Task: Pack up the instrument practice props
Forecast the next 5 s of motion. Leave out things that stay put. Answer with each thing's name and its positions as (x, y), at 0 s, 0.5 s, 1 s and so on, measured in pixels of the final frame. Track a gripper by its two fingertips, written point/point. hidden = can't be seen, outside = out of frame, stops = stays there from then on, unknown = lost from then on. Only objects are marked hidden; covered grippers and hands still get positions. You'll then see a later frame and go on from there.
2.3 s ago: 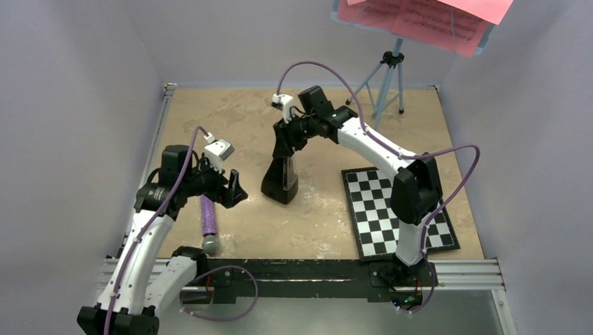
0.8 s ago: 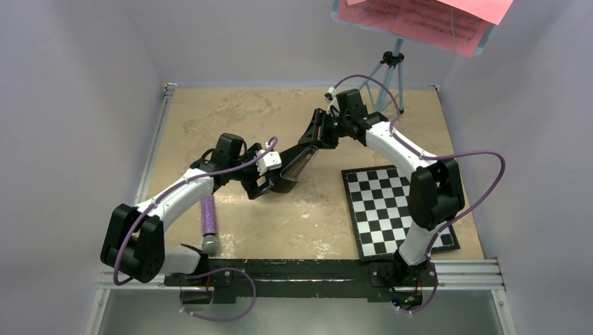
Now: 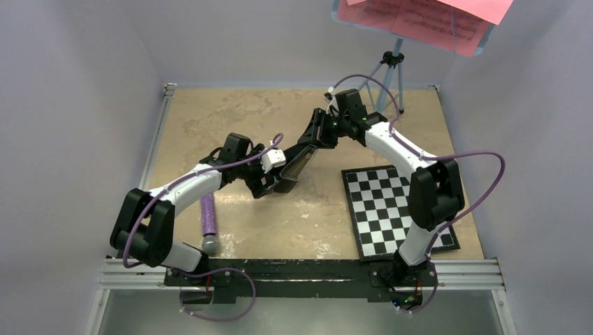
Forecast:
black metronome: (292, 167) (292, 166) (292, 166) (290, 171) (287, 184) (287, 184) (287, 184) (287, 184) (264, 178) (234, 167) (216, 163)
robot's left gripper: (264, 169)/(273, 191) (268, 174)/(274, 187) (262, 168)/(274, 190) (257, 169)/(268, 195) (256, 179)/(265, 207) (275, 144)/(281, 172) (283, 153)/(303, 169) (280, 163)/(293, 170) (264, 160)/(272, 171) (220, 145)/(222, 158) (189, 143)/(189, 155)
robot's right gripper: (300, 143)/(310, 146) (300, 141)/(310, 144) (298, 141)/(309, 143) (287, 156)/(294, 147) (282, 174)/(290, 150) (319, 158)/(334, 131) (343, 160)/(366, 142) (345, 165)/(368, 149) (343, 166)/(366, 150) (339, 168)/(360, 153) (339, 169)/(360, 154)

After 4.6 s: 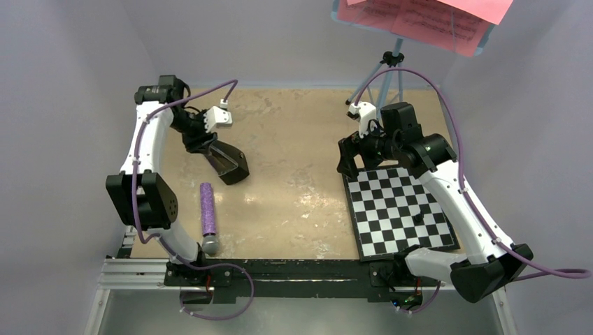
black metronome: (226, 162) (211, 163) (176, 168) (168, 170) stops
robot's left gripper: (208, 140)/(209, 153) (187, 141)/(187, 154) (164, 143)/(162, 156) (155, 150)/(151, 163) (154, 128)/(153, 153) (210, 115)/(222, 143) (264, 110)/(277, 131) (275, 113)/(286, 135) (269, 121)/(278, 146) (267, 125)/(275, 150) (267, 129)/(275, 153)
robot's right gripper: (339, 169)/(360, 153) (339, 169)/(360, 154) (337, 170)/(357, 155) (336, 170)/(356, 155) (336, 170)/(356, 155) (356, 163)/(380, 152) (370, 141)/(391, 137) (369, 106)/(390, 105) (372, 97)/(390, 98) (377, 92)/(385, 93) (378, 94)/(381, 94)

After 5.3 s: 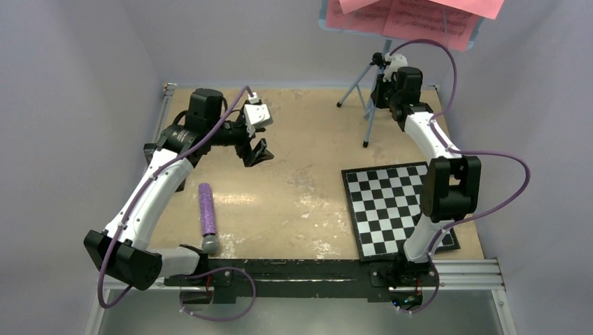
light blue music stand: (387, 50) (361, 55) (329, 63) (313, 70) (304, 77) (287, 79) stops
pink sheet music page: (359, 15) (332, 21) (294, 29) (277, 36) (267, 49) (263, 64) stops
pink sheet music page: (439, 21) (413, 23) (378, 28) (359, 36) (351, 52) (341, 57) stops
robot's left gripper: (266, 131)/(274, 155) (263, 140)/(271, 165) (260, 146)/(268, 172) (257, 155)/(265, 180) (256, 163)/(264, 188) (255, 167)/(264, 192) (253, 168)/(261, 195) (249, 181)/(252, 211) (227, 157)/(235, 192) (213, 107)/(232, 143) (195, 69)/(225, 102)
robot's right gripper: (371, 96)/(374, 96) (349, 106)/(352, 105) (323, 122)/(325, 121) (307, 140)/(310, 139) (298, 149)/(302, 148) (287, 190)/(310, 187) (296, 199)/(318, 192) (299, 221)/(309, 197) (307, 195)/(308, 155) (318, 110)/(343, 58) (285, 74)/(299, 32)

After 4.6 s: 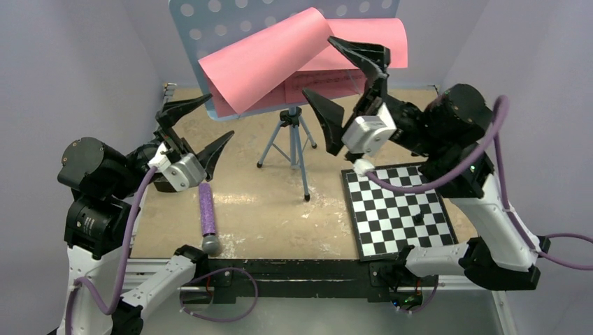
pink sheet music page: (264, 63) (262, 62) (260, 59) (262, 60) (261, 60) (258, 57) (254, 54) (243, 49) (245, 46) (272, 36) (351, 30)
robot's left gripper: (213, 94)/(234, 128) (192, 59)/(223, 92) (184, 45)/(220, 77) (175, 58)/(215, 90) (203, 102)/(231, 136) (248, 91)/(265, 123) (260, 89)/(275, 120) (262, 88)/(274, 113) (262, 89)/(273, 115) (251, 87)/(269, 122) (234, 69)/(260, 105)
robot's right gripper: (304, 87)/(329, 38) (283, 70)/(296, 30) (271, 80)/(276, 47) (246, 66)/(250, 41) (249, 56)/(251, 44) (253, 44)/(254, 40) (247, 39)/(247, 39) (246, 1)/(246, 1) outside outside outside

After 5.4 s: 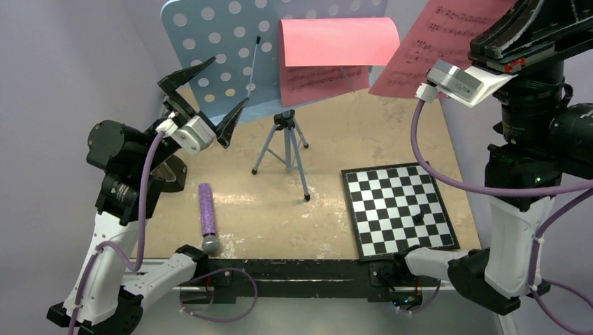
light blue music stand: (280, 81) (280, 81) (282, 78) (286, 73) (289, 68) (291, 66) (292, 65) (292, 65) (289, 66) stops
pink sheet music page: (443, 46) (431, 108) (418, 137) (404, 143) (391, 148) (386, 144) (384, 137) stops
pink sheet music page: (336, 58) (336, 58) (334, 57) (331, 54) (327, 52) (327, 50) stops
robot's left gripper: (215, 57)/(247, 95) (199, 51)/(235, 88) (191, 50)/(229, 87) (208, 46)/(238, 83) (197, 52)/(225, 80) (231, 88)/(251, 118) (230, 92)/(250, 122) (232, 92)/(251, 123) (236, 96)/(254, 127) (241, 104)/(256, 139) (234, 119)/(252, 150)
robot's right gripper: outside (465, 48)/(465, 47) (416, 107)/(416, 107) (397, 95)/(397, 94) (401, 120)/(401, 120) (406, 97)/(406, 97) (415, 106)/(415, 106) (416, 109)/(428, 108) (404, 72)/(433, 70) (402, 69)/(435, 64) (398, 81)/(431, 72)

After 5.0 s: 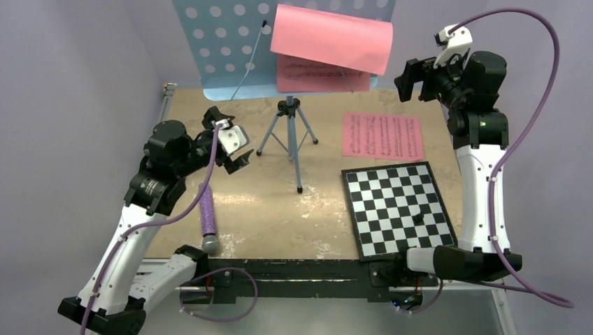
pink sheet music page: (331, 48) (330, 48) (329, 48) (329, 48) (334, 45) (334, 45) (335, 44) (336, 45) (335, 43) (338, 44) (344, 35)
robot's left gripper: (235, 118)/(253, 148) (262, 122)/(273, 157) (307, 99)/(316, 132) (316, 78)/(328, 112) (328, 60)/(341, 93) (332, 56)/(346, 89) (333, 57)/(346, 89) (333, 56)/(347, 88) (333, 55)/(347, 87) (333, 54)/(347, 86) (339, 56)/(351, 89)
robot's right gripper: (398, 79)/(430, 71) (413, 113)/(454, 88) (388, 96)/(419, 62) (344, 72)/(357, 45) (355, 36)/(360, 30) (357, 31)/(357, 31) (355, 29)/(363, 20) (358, 31)/(361, 26) (363, 32)/(364, 31) (367, 14)/(367, 14) outside

